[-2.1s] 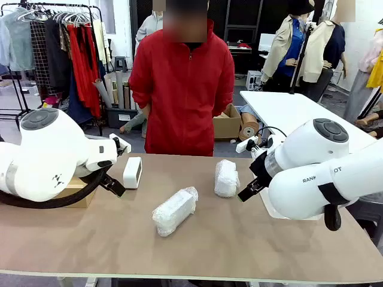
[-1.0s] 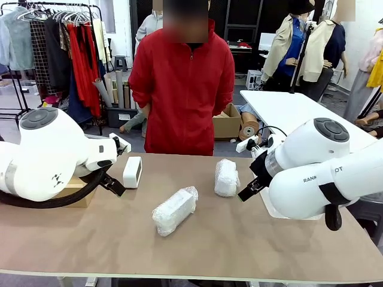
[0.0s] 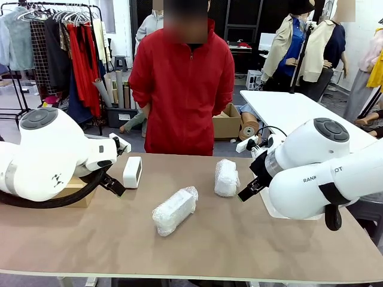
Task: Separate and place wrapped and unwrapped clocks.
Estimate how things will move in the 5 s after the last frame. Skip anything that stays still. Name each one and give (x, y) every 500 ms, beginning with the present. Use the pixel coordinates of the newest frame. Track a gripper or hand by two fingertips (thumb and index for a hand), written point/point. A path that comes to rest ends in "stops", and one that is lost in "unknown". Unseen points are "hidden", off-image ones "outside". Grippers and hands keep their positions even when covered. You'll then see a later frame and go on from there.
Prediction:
robot's left gripper: (121, 195)/(101, 182) (126, 197)/(108, 182) (132, 185)/(120, 163) (132, 172)/(124, 148) (133, 175)/(125, 151) (133, 175)/(125, 151) (135, 183)/(134, 161) (121, 147)/(123, 128) (116, 134)/(119, 118) (108, 124)/(112, 111) (111, 121)/(114, 110)
robot's right gripper: (259, 185)/(241, 198) (244, 195)/(226, 209) (242, 185)/(227, 197) (242, 178)/(230, 189) (242, 179)/(230, 191) (242, 179)/(230, 191) (242, 172)/(231, 185) (246, 147)/(240, 159) (262, 129)/(263, 140) (265, 119)/(268, 130) (266, 119)/(271, 131)

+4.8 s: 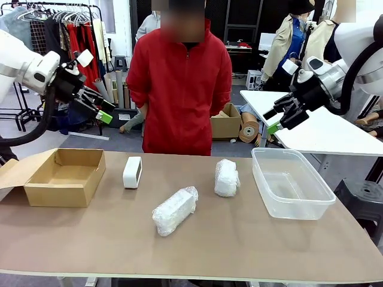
hand on the left: outside outside outside outside (156, 149)/(152, 154) (159, 134)/(157, 138) (172, 133)/(171, 139) (184, 152)/(181, 164) (186, 159)/(181, 174) (185, 158)/(179, 174) (181, 157)/(176, 173)
robot's left gripper: (110, 120)/(114, 109) (109, 121)/(113, 110) (100, 123)/(111, 112) (102, 120)/(109, 109) (102, 120)/(109, 109) (102, 120)/(109, 109) (102, 120)/(109, 109) (102, 120)/(109, 109) (102, 120)/(109, 109) (102, 120)/(109, 109) (103, 128)/(109, 118)
robot's right gripper: (265, 119)/(269, 131) (269, 118)/(274, 130) (274, 118)/(279, 130) stops

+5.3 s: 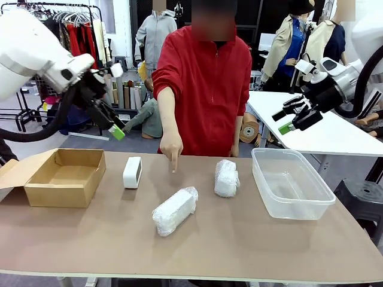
robot's left gripper: (120, 136)/(122, 126) (139, 147)/(136, 135) (140, 150)/(137, 138) (143, 151)/(139, 140) (178, 165)/(168, 155) (188, 184)/(171, 172) (189, 188)/(171, 175) (189, 188)/(171, 175) (196, 202)/(178, 188) (190, 204)/(172, 189) (189, 208)/(171, 194)

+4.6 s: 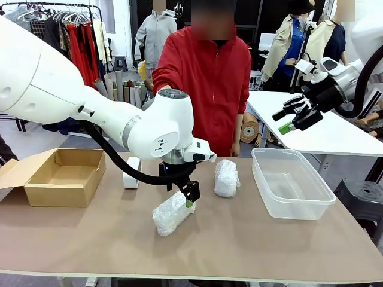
long bubble-wrapped clock: (175, 210) (175, 210) (175, 210) (177, 191) (180, 172) (177, 138) (168, 113) (166, 110) (162, 113) (141, 119) (119, 126)
robot's left gripper: (190, 205)/(172, 190) (188, 209)/(170, 195) (184, 211)/(173, 203) (189, 202)/(178, 195) (190, 175)/(178, 167) (192, 139)/(180, 131) (175, 112)/(165, 101) (175, 113)/(166, 103) (175, 113)/(166, 103) (165, 110)/(155, 100) (127, 124)/(115, 115)

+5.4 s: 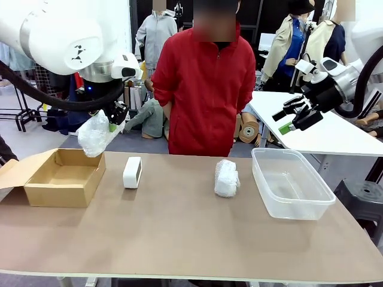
long bubble-wrapped clock: (102, 132) (100, 132) (89, 130) (77, 136) (73, 151) (71, 154) (67, 157) (65, 162) (68, 167) (69, 171) (69, 173)
robot's left gripper: (112, 129)/(98, 121) (115, 130)/(100, 123) (99, 125)/(84, 120) (85, 133)/(70, 131) (82, 147)/(67, 145) (80, 151)/(66, 149) (76, 154)/(62, 151) (73, 158)/(59, 157) (76, 164)/(63, 163) (78, 168)/(65, 167) (78, 174)/(65, 173)

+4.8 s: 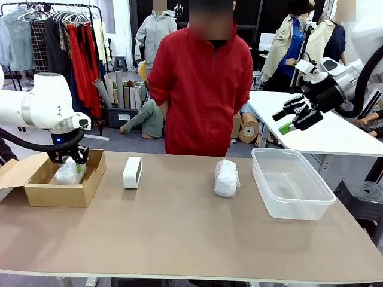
robot's left gripper: (78, 172)/(65, 171) (78, 174)/(65, 173) (82, 171)/(59, 169) (82, 165)/(58, 164) (82, 167)/(58, 165) (82, 166)/(58, 164) (86, 154)/(65, 150) (95, 142)/(89, 131) (89, 139)/(93, 124) (91, 139)/(94, 126) (91, 136)/(98, 123)

